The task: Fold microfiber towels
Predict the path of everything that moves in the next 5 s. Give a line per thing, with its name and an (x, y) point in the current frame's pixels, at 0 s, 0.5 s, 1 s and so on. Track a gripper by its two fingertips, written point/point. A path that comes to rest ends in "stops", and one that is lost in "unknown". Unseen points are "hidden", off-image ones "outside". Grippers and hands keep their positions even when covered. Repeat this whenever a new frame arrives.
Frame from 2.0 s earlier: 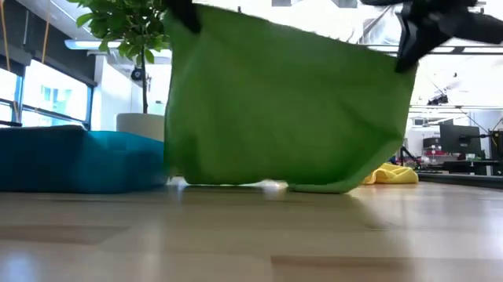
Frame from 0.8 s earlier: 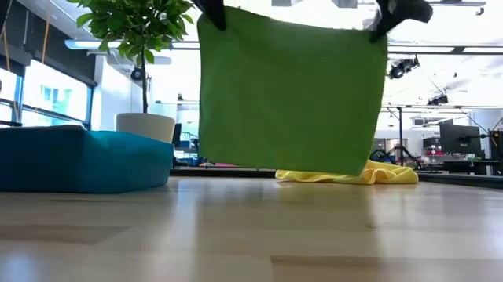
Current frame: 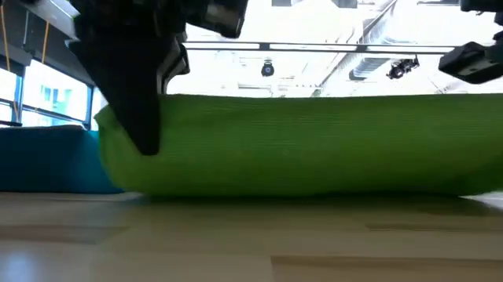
green microfiber towel: (314, 152) (316, 167) (322, 175) (322, 177) (322, 186) (322, 188) (326, 189) (330, 188) (330, 188) (325, 188) (317, 188)
robot's left gripper: (152, 140)/(152, 140) (177, 139)/(177, 139) (200, 145)/(200, 145) (202, 148)/(202, 148) (198, 153)/(198, 156) (186, 151)/(181, 155) (231, 166)/(229, 168) (272, 150)/(274, 146) (201, 154)/(196, 152) (142, 129)/(133, 131) (136, 121)/(126, 123)
robot's right gripper: outside outside (425, 150)/(425, 150) (402, 152)/(402, 152) (404, 153)/(394, 148) (429, 170)/(426, 167) (459, 195)/(454, 190) (448, 178)/(447, 171) (454, 185)/(459, 176) (444, 195)/(457, 196) (428, 181)/(444, 187)

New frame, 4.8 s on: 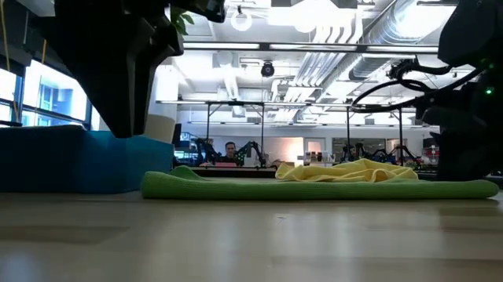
green microfiber towel: (318, 188) (314, 188) (318, 188) (362, 185) (402, 172) (380, 167) (351, 169) (334, 181) (333, 186) stops
robot's left gripper: (136, 121)/(126, 123) (133, 121)/(123, 123) (133, 121)/(123, 123) (134, 121)/(123, 123) (126, 121)/(113, 124) (115, 108)/(103, 113) (73, 82)/(54, 86) (57, 60)/(36, 63) (66, 60)/(48, 63) (130, 84)/(121, 88) (153, 103)/(147, 106)
robot's right gripper: (442, 192)/(456, 195) (427, 192)/(444, 195) (426, 196)/(431, 196) (463, 187)/(463, 187) (473, 136)/(473, 136) (397, 128)/(397, 128) (315, 135)/(315, 135) (278, 137)/(289, 139) (327, 139)/(334, 135) (377, 111)/(380, 101) (399, 140)/(406, 139)

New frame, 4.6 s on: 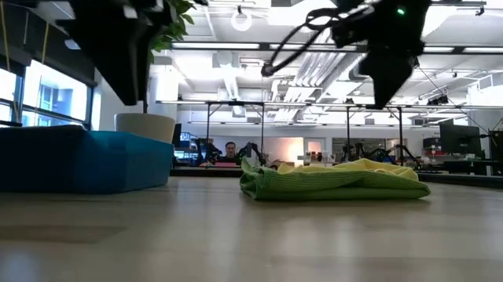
green microfiber towel: (333, 186) (333, 186) (333, 186) (333, 186) (333, 186) (333, 186) (333, 186) (331, 185) (331, 181) (233, 149) (126, 107)
robot's left gripper: (138, 89)/(130, 93) (161, 106)/(157, 108) (266, 94)/(272, 90) (292, 83)/(308, 74) (258, 121)/(279, 114) (232, 167)/(276, 155) (239, 187)/(280, 176) (251, 185)/(271, 182) (268, 181)/(269, 181) (224, 120)/(225, 120) (124, 68)/(125, 68)
robot's right gripper: (379, 109)/(383, 100) (397, 141)/(404, 142) (389, 125)/(393, 131) (401, 133)/(403, 141) (402, 133)/(403, 141) (402, 133)/(403, 141) (402, 133)/(403, 142) (402, 133)/(403, 142) (402, 133)/(403, 142) (404, 136)/(405, 144) (406, 141)/(408, 148)

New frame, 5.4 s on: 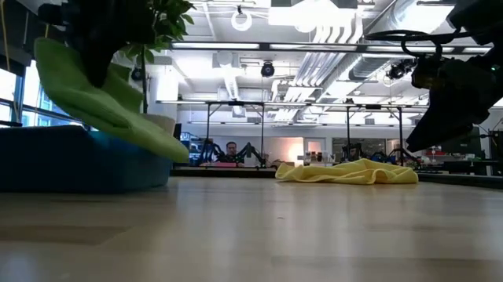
green microfiber towel: (101, 103) (41, 97) (39, 106) (37, 114) (35, 121) stops
robot's left gripper: (94, 79)/(95, 79) (50, 83)/(51, 84) (18, 86)/(27, 89) (101, 65)/(124, 55) (201, 25)/outside (230, 26)/outside (235, 41)/(253, 22) (236, 47)/(255, 31) (237, 45)/(254, 31) (240, 41)/(258, 26) (240, 40)/(257, 27)
robot's right gripper: (408, 143)/(409, 149) (408, 143)/(409, 149) (408, 143)/(409, 149) (408, 143)/(409, 149) (408, 143)/(409, 149) (390, 128)/(396, 138) (368, 98)/(376, 107) (358, 91)/(367, 98) (350, 126)/(361, 132) (340, 154)/(352, 157) (332, 180)/(344, 184)

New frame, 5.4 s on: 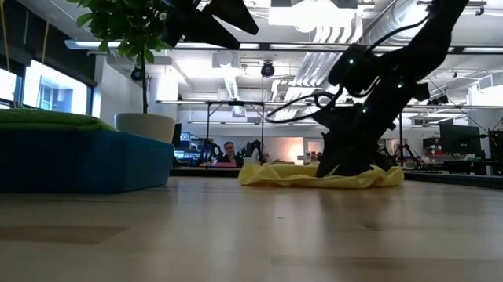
yellow microfiber towel: (321, 175) (321, 180) (321, 180) (321, 180) (321, 180) (338, 169) (367, 160) (388, 157) (382, 154) (369, 134) (356, 114)
robot's left gripper: (241, 40)/(257, 27) (246, 41)/(261, 21) (237, 45)/(244, 17) (227, 31)/outside (219, 18)/outside (224, 55)/(224, 31) (247, 128)/(236, 134) (260, 147)/(250, 146) (236, 179)/(220, 171) (221, 183)/(215, 183) (244, 120)/(244, 120)
robot's right gripper: (318, 179)/(330, 186) (343, 172)/(347, 184) (391, 166)/(376, 166) (385, 181)/(371, 171) (379, 179)/(379, 178) (399, 135)/(399, 135) (472, 75)/(472, 75) (477, 72)/(477, 72) (467, 76)/(467, 76) (463, 76)/(463, 76) (489, 65)/(489, 65)

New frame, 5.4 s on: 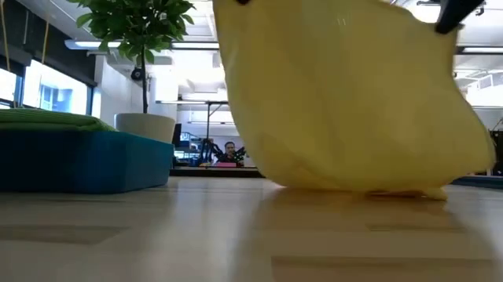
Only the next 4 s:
yellow microfiber towel: (346, 98) (322, 102) (296, 96) (292, 90) (295, 93) (312, 122) (327, 141) (314, 141) (299, 161)
robot's left gripper: outside outside outside outside outside (243, 38)/(243, 38) (226, 61)/(226, 61) (224, 32)/(224, 32) (214, 102)/(214, 102)
robot's right gripper: (442, 34)/(442, 34) (387, 21)/(387, 21) (353, 6)/(353, 6) (354, 14)/(354, 14) (358, 14)/(358, 14) (385, 74)/(385, 74) (491, 130)/(491, 130) outside (380, 124)/(380, 124)

